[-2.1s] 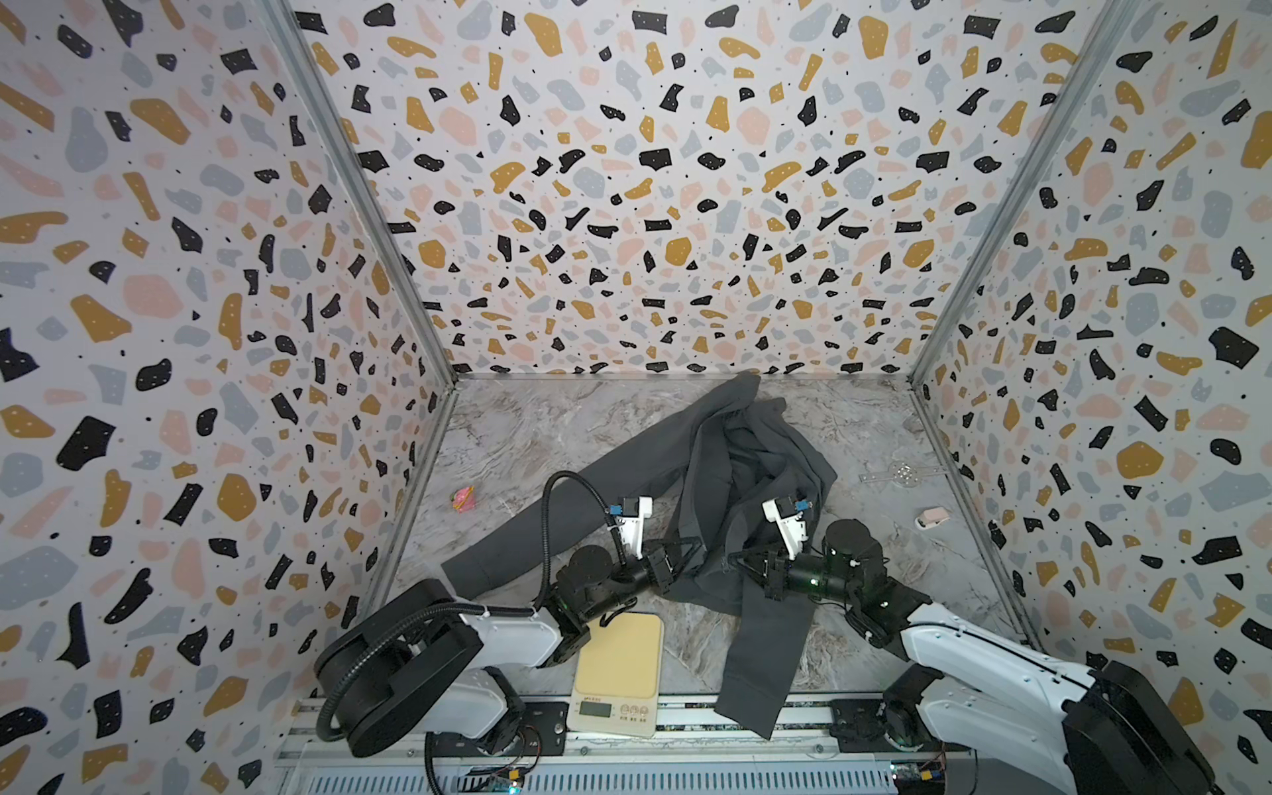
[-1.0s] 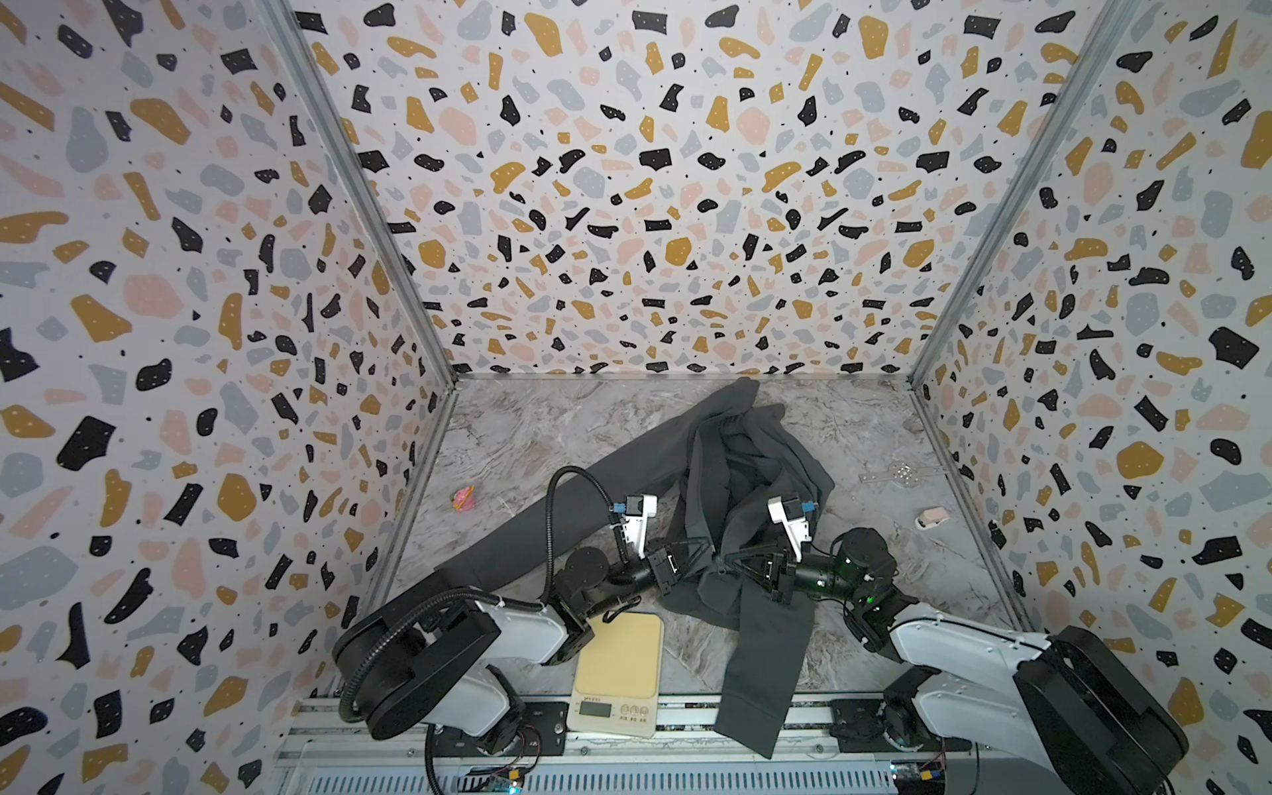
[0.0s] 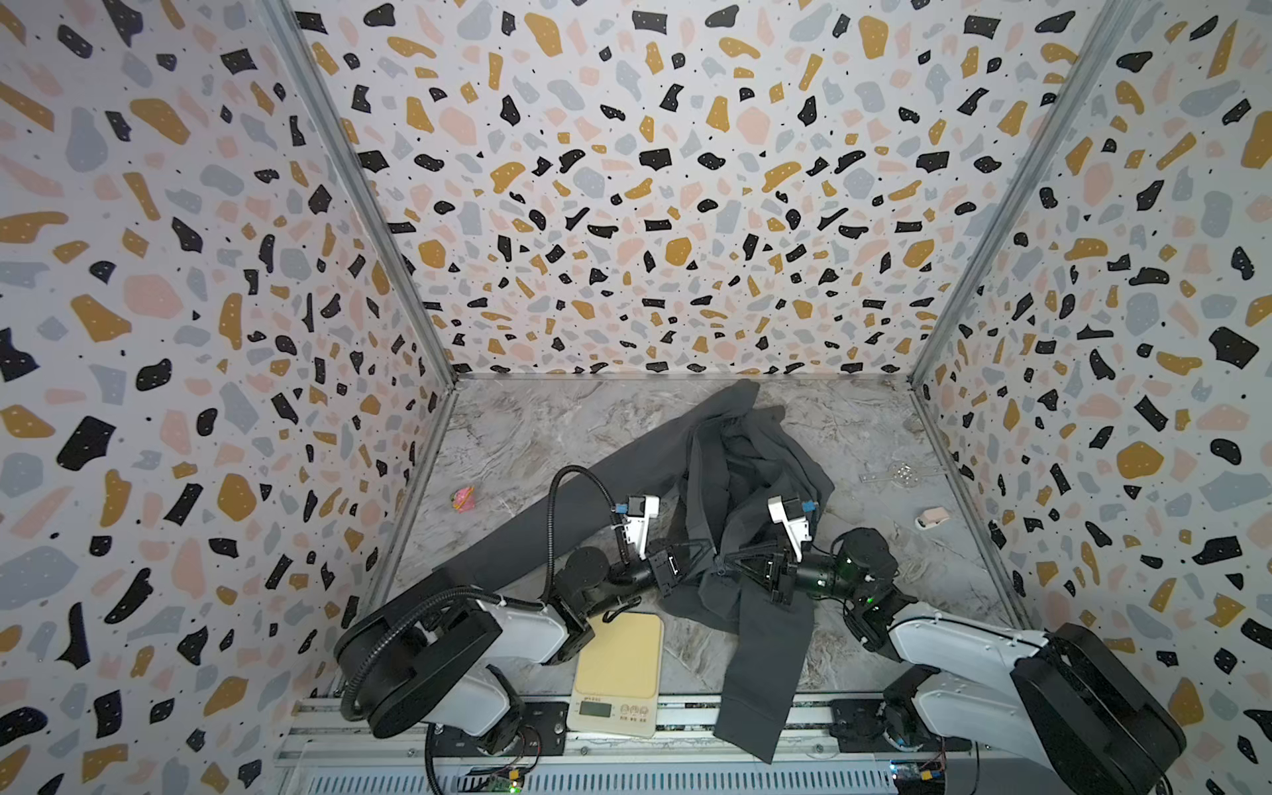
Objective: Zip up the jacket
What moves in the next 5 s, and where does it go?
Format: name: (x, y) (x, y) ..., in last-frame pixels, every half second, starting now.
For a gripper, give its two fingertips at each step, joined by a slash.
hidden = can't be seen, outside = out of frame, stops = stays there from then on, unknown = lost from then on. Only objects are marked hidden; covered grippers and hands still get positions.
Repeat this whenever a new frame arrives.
left gripper: (712, 543)/(713, 549) (713, 544)/(715, 550) (714, 545)/(716, 551) (715, 546)/(717, 551) (715, 546)/(718, 550) (715, 544)/(717, 548) (713, 542)/(715, 546) (711, 540)/(713, 545) (711, 544)/(712, 550) (715, 564)/(715, 570) (715, 569)/(715, 575)
right gripper: (723, 555)/(723, 560) (722, 553)/(722, 559) (721, 552)/(721, 558) (721, 551)/(721, 557) (721, 549)/(721, 555) (721, 544)/(721, 550) (719, 539)/(719, 545) (717, 534)/(717, 540) (720, 526)/(720, 533) (735, 509)/(735, 520) (742, 561)/(738, 575)

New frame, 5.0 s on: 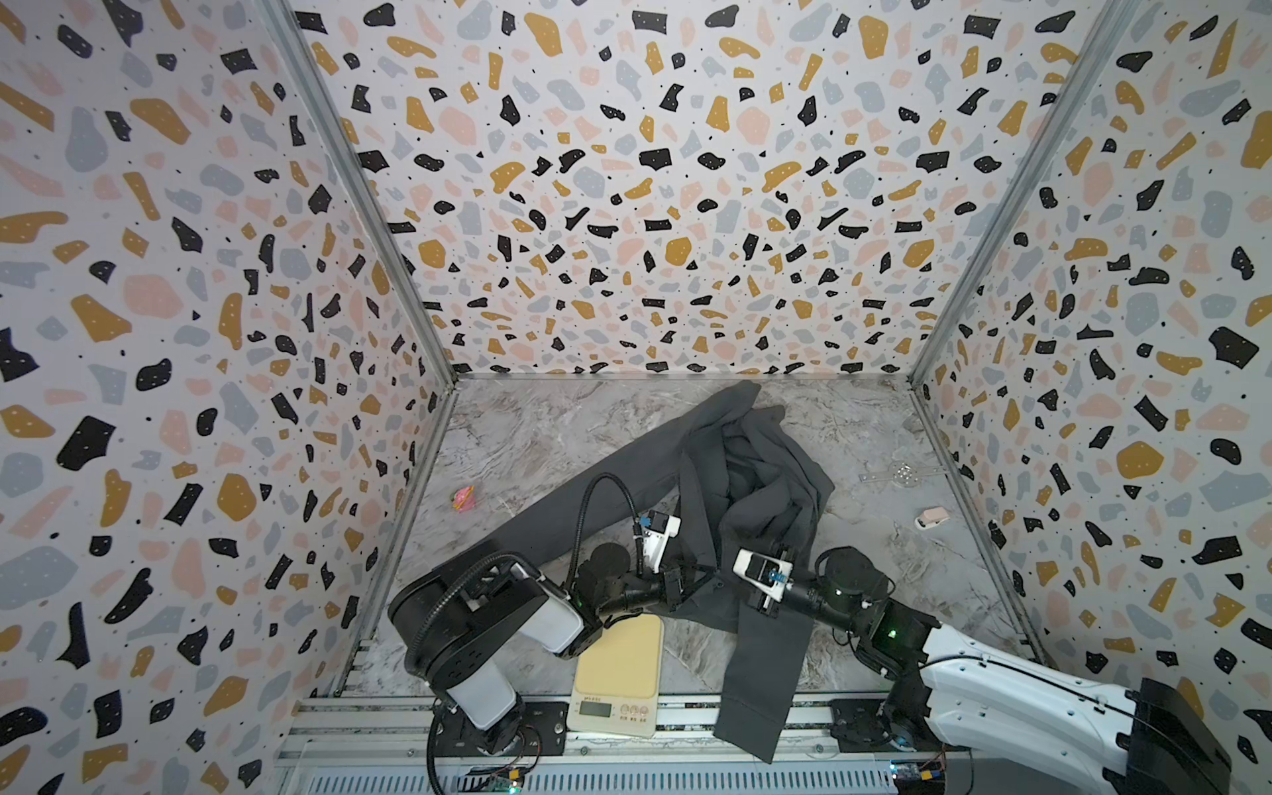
right gripper: (743, 560)/(739, 574) (723, 574)/(719, 584) (723, 558)/(719, 568) (725, 556)/(719, 566) (725, 558)/(719, 566) (725, 556)/(719, 564) (725, 556)/(719, 564) (723, 560)/(719, 568) (721, 564)/(718, 572) (717, 571)/(714, 579) (715, 574)/(713, 582)

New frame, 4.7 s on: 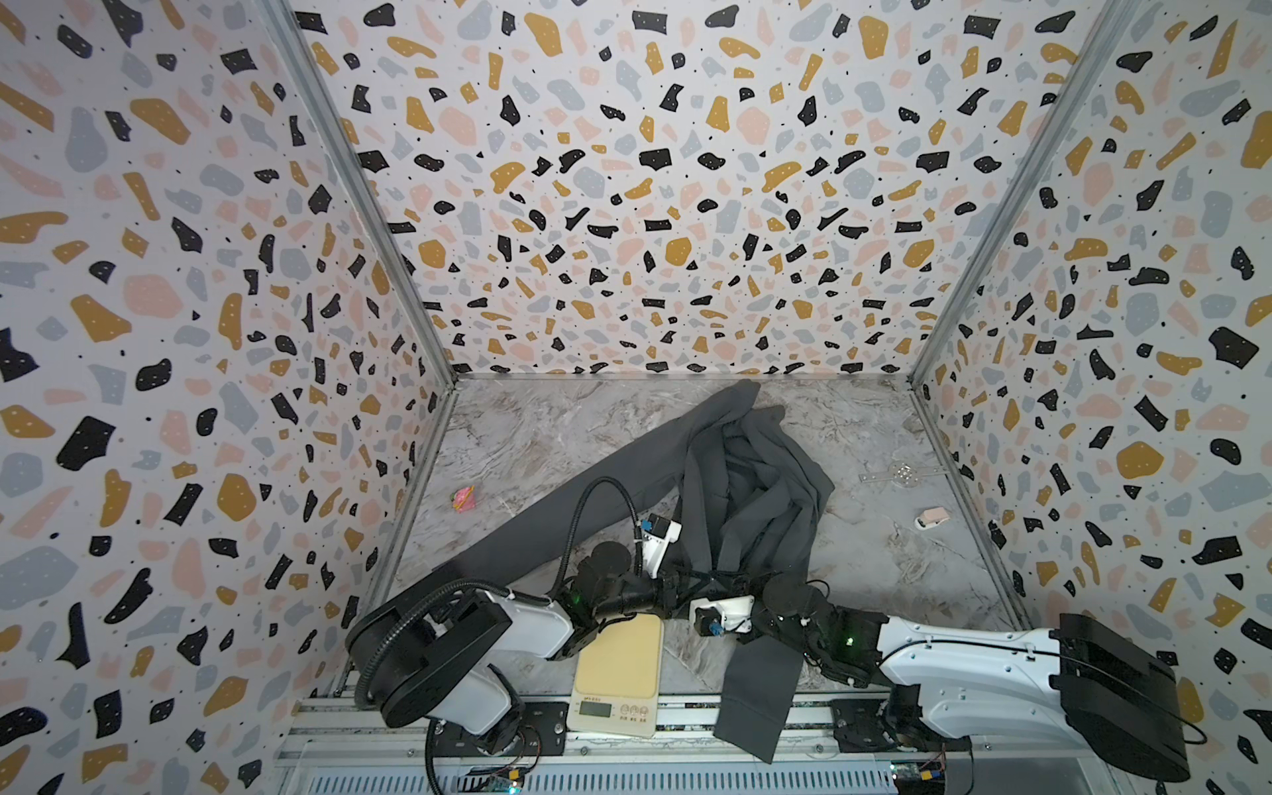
right gripper: (715, 574)/(713, 582) (715, 574)/(713, 582) (714, 576)/(712, 584) (711, 579)/(709, 586) (708, 576)/(706, 582) (704, 573)/(703, 579) (701, 566)/(701, 572) (700, 560)/(700, 566) (698, 557)/(698, 563) (695, 553)/(695, 559) (692, 544)/(692, 550)

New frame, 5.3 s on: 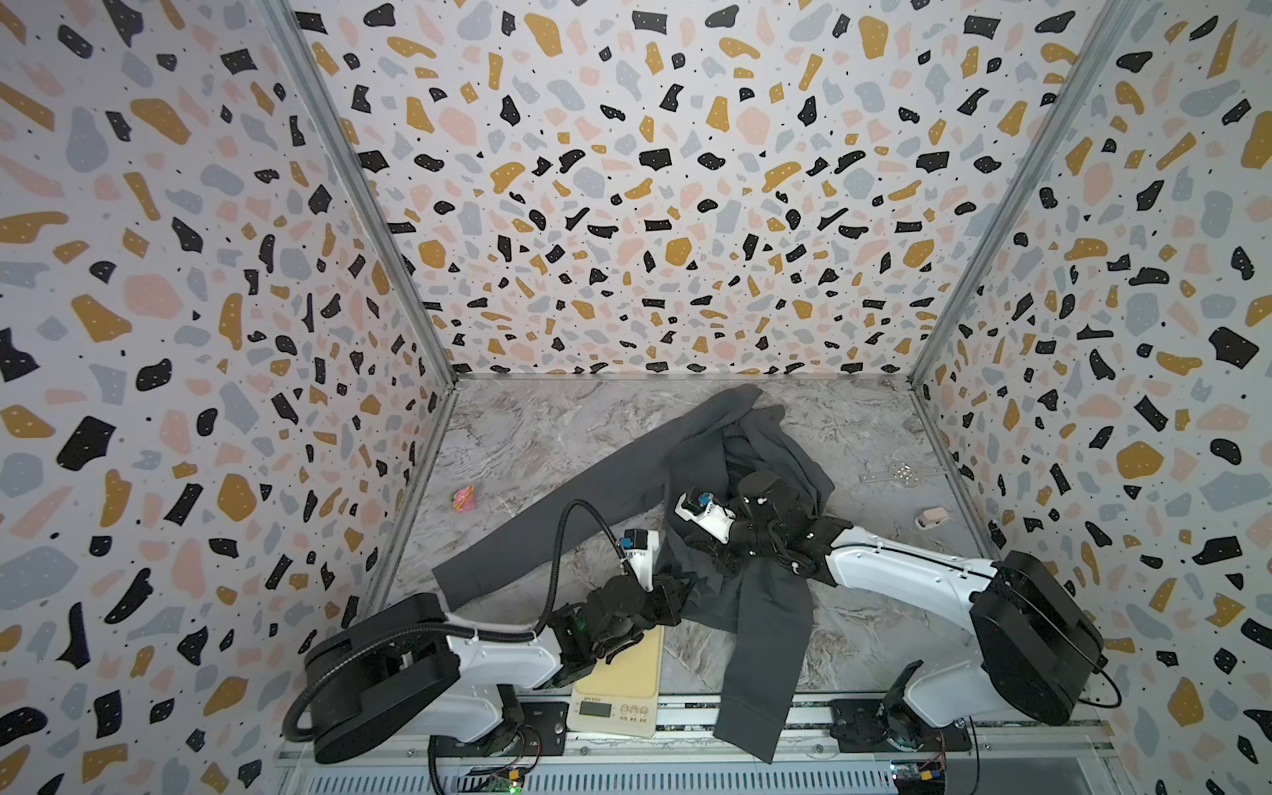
dark grey jacket: (712, 533) (711, 533) (710, 533) (710, 532) (710, 531) (710, 534) (710, 535) (710, 535) (712, 533) (724, 511) (728, 483)
left gripper: (686, 578)/(690, 586) (669, 581)/(673, 589) (652, 584)/(656, 592) (638, 586)/(642, 594) (636, 585)/(640, 592) (672, 548)/(671, 585) (657, 479)/(664, 505) (650, 483)/(659, 500) (643, 488)/(650, 500) (629, 456)/(636, 463) (606, 418)/(612, 425)
right gripper: (690, 533)/(690, 539) (707, 489)/(708, 494) (725, 441)/(728, 446) (741, 400)/(745, 404) (748, 386)/(752, 390) (775, 387)/(777, 407) (788, 463)/(790, 484) (779, 484)/(779, 497) (784, 480)/(784, 488) (807, 438)/(808, 446) (826, 397)/(829, 405)

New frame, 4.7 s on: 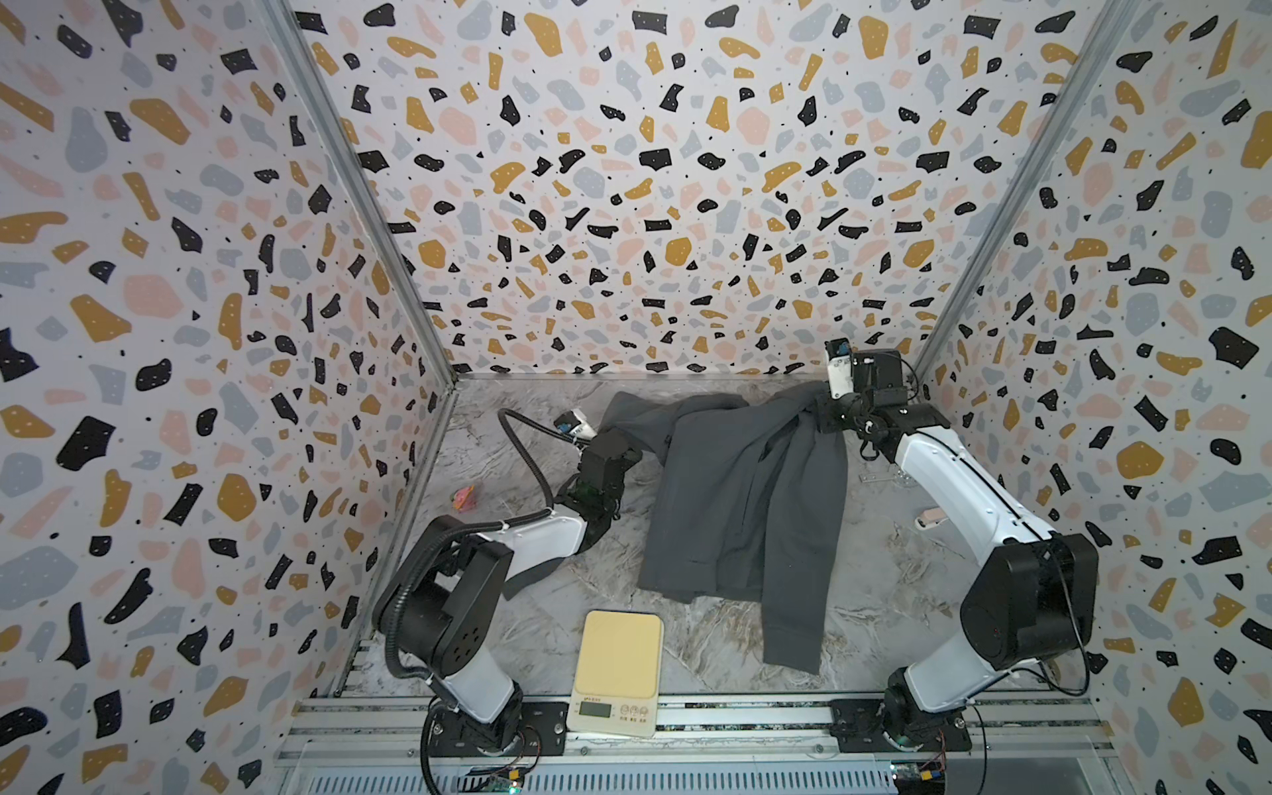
dark grey jacket: (733, 495) (725, 475) (719, 467) (714, 467) (712, 467) (712, 471) (712, 484) stops
left gripper: (618, 429)/(626, 435) (598, 411)/(603, 418) (602, 426)/(610, 441) (642, 481)/(652, 499) (669, 521)/(676, 534) (659, 533)/(664, 543) (614, 521)/(621, 540) (611, 526)/(620, 549) (633, 538)/(643, 561) (649, 537)/(656, 554) (645, 536)/(649, 546)
right gripper: (821, 407)/(823, 415) (829, 390)/(833, 398) (814, 427)/(816, 443) (784, 489)/(786, 509) (780, 515)/(782, 530) (792, 527)/(794, 537) (807, 545)/(807, 561) (799, 546)/(800, 565) (783, 538)/(785, 560) (786, 548)/(788, 566) (794, 549)/(796, 559)

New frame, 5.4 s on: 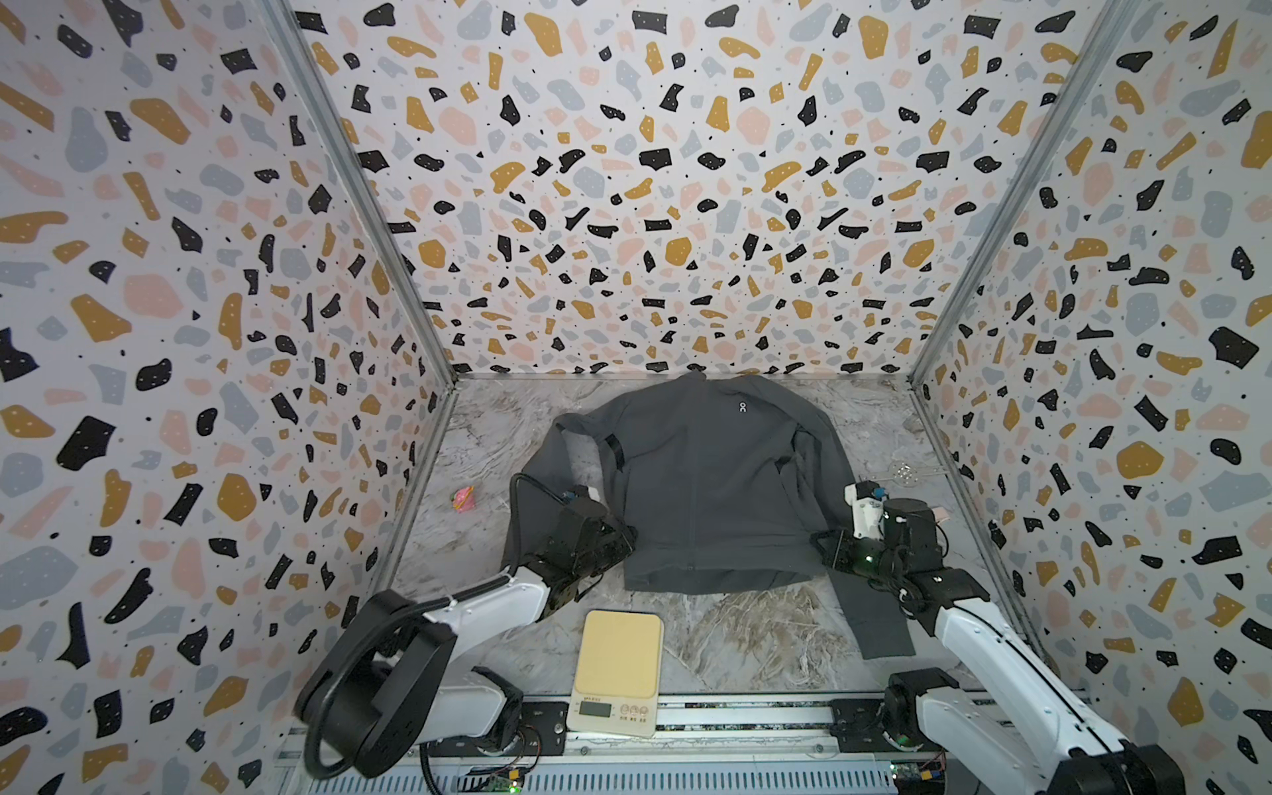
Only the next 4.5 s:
left gripper: (630, 533)/(634, 543) (602, 545)/(606, 566) (601, 499)/(606, 519) (608, 442)/(611, 457) (607, 408)/(609, 420) (595, 420)/(597, 430) (601, 414)/(603, 424) (610, 419)/(612, 432) (619, 423)/(621, 439) (629, 437)/(631, 457)
right gripper: (815, 537)/(817, 547) (827, 566)/(831, 584) (808, 511)/(810, 529) (775, 444)/(777, 458) (760, 397)/(763, 408) (780, 390)/(782, 400) (789, 394)/(791, 405) (786, 401)/(787, 412) (783, 408)/(784, 420) (775, 423)/(777, 439)

